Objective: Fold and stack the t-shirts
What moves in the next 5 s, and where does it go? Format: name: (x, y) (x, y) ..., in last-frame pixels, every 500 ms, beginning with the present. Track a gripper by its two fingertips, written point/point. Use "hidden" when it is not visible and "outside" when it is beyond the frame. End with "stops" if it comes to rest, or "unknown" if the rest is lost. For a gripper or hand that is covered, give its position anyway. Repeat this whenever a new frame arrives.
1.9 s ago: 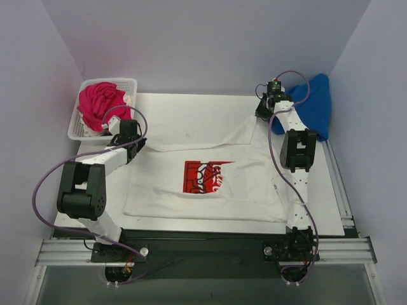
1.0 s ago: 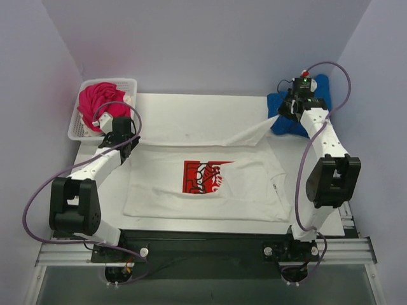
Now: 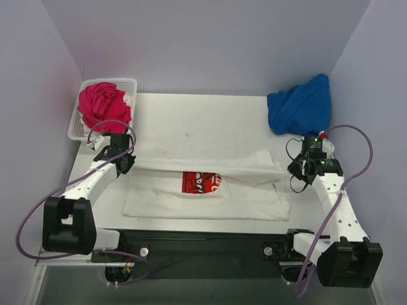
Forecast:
robot's left gripper: (129, 164)/(129, 164) (127, 172)/(127, 172) (121, 189)/(129, 176) (130, 182)/(139, 170) (132, 181)/(143, 170) (129, 182)/(139, 171) (128, 182)/(139, 171) (128, 182)/(139, 170) (128, 182)/(139, 170) (128, 181)/(139, 170) (129, 177)/(140, 166)
robot's right gripper: (291, 170)/(293, 172) (297, 178)/(299, 180) (291, 184)/(299, 192) (268, 189)/(273, 191) (255, 194)/(262, 197) (253, 198)/(259, 201) (254, 198)/(258, 200) (253, 197)/(255, 198) (247, 205)/(249, 205) (246, 209)/(253, 209) (258, 185)/(270, 189)

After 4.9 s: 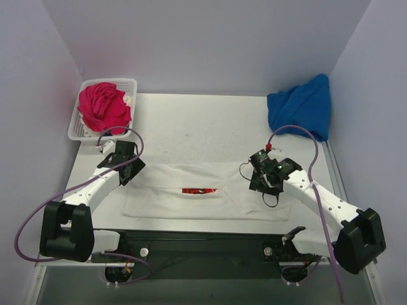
white t-shirt with red print: (208, 190) (208, 188) (204, 179) (192, 171) (188, 167) (188, 164) (187, 162) (178, 155) (176, 154) (177, 156) (188, 162)
robot's left gripper: (128, 177)/(140, 166) (130, 176)/(141, 166) (134, 173)/(146, 163) (163, 163)/(175, 157) (205, 129)/(217, 129) (217, 139)/(229, 140) (195, 130)/(209, 127) (178, 121)/(190, 116) (178, 119)/(188, 112) (176, 117)/(186, 110) (187, 112)/(194, 106)
robot's right gripper: (255, 189)/(267, 192) (258, 175)/(268, 178) (246, 151)/(254, 153) (225, 126)/(232, 129) (231, 113)/(238, 117) (237, 128)/(245, 131) (211, 165)/(219, 164) (175, 185)/(183, 181) (169, 200)/(176, 195) (183, 201)/(189, 198) (206, 205)/(212, 203)

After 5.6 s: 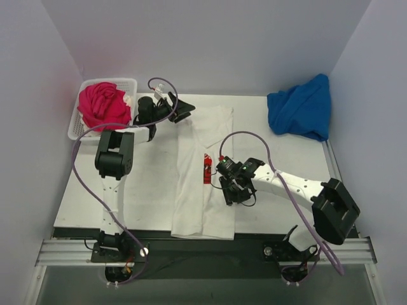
robot's left gripper: (190, 113)/(194, 107) (187, 120)/(201, 117) (175, 133)/(190, 128) (169, 141)/(184, 135) (166, 141)/(181, 134) (163, 137)/(178, 130) (162, 138)/(176, 131) stops
robot's right gripper: (229, 204)/(237, 202) (220, 163)/(229, 163) (218, 117)/(224, 119) (224, 109)/(229, 112) (220, 107)/(225, 110) (219, 109)/(222, 110) (218, 109)/(223, 112) (218, 110)/(224, 113) (217, 111)/(221, 113) (218, 113)/(219, 113) (220, 114)/(222, 114)

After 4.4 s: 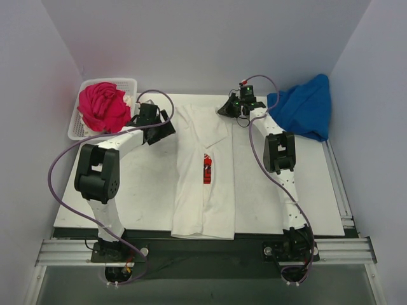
robot's left gripper: (160, 139)/(174, 131) (159, 139)/(174, 131) (159, 139)/(174, 131) (159, 139)/(174, 131) (159, 139)/(174, 131) (159, 139)/(174, 131) (160, 139)/(174, 131) (160, 139)/(174, 131) (178, 129)/(193, 123) (186, 133)/(200, 128) (185, 133)/(199, 128)
robot's right gripper: (218, 112)/(219, 113) (220, 114)/(221, 115) (215, 110)/(223, 115) (214, 112)/(219, 116) (215, 115)/(216, 115) (219, 116)/(221, 117) (225, 115)/(226, 116) (229, 117)/(230, 118) (231, 104)/(237, 108) (233, 130)/(236, 132) (231, 135)/(235, 136)

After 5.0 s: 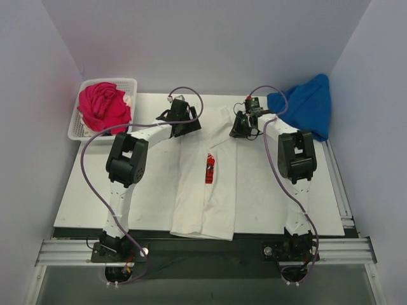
white t-shirt with red print: (206, 172) (206, 172) (205, 174) (205, 174) (205, 174) (203, 175) (203, 175) (203, 175) (203, 170) (202, 159) (202, 158)
robot's left gripper: (185, 133)/(199, 128) (185, 133)/(199, 128) (185, 133)/(199, 128) (184, 133)/(198, 127) (183, 133)/(198, 127) (179, 135)/(193, 129) (175, 130)/(190, 124) (186, 133)/(200, 128) (188, 128)/(201, 121) (191, 116)/(202, 109) (175, 112)/(187, 105)
robot's right gripper: (231, 135)/(235, 136) (231, 135)/(234, 136) (231, 137)/(232, 137) (234, 133)/(236, 134) (233, 147)/(234, 148) (237, 142)/(243, 144) (236, 130)/(242, 132) (219, 140)/(225, 142) (218, 129)/(223, 132) (225, 114)/(231, 118) (244, 100)/(250, 106)

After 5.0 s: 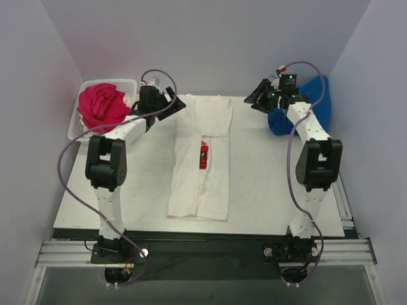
robot's left gripper: (173, 112)/(186, 105) (159, 161)/(176, 156) (152, 198)/(169, 193) (162, 202)/(177, 198) (165, 207)/(177, 204) (170, 209)/(180, 206) (165, 218)/(175, 215) (160, 219)/(170, 215) (163, 212)/(172, 209) (155, 215)/(168, 210) (159, 212)/(172, 206)
robot's right gripper: (245, 101)/(251, 106) (234, 171)/(244, 173) (225, 204)/(236, 203) (220, 204)/(231, 202) (222, 215)/(232, 213) (218, 215)/(225, 213) stops

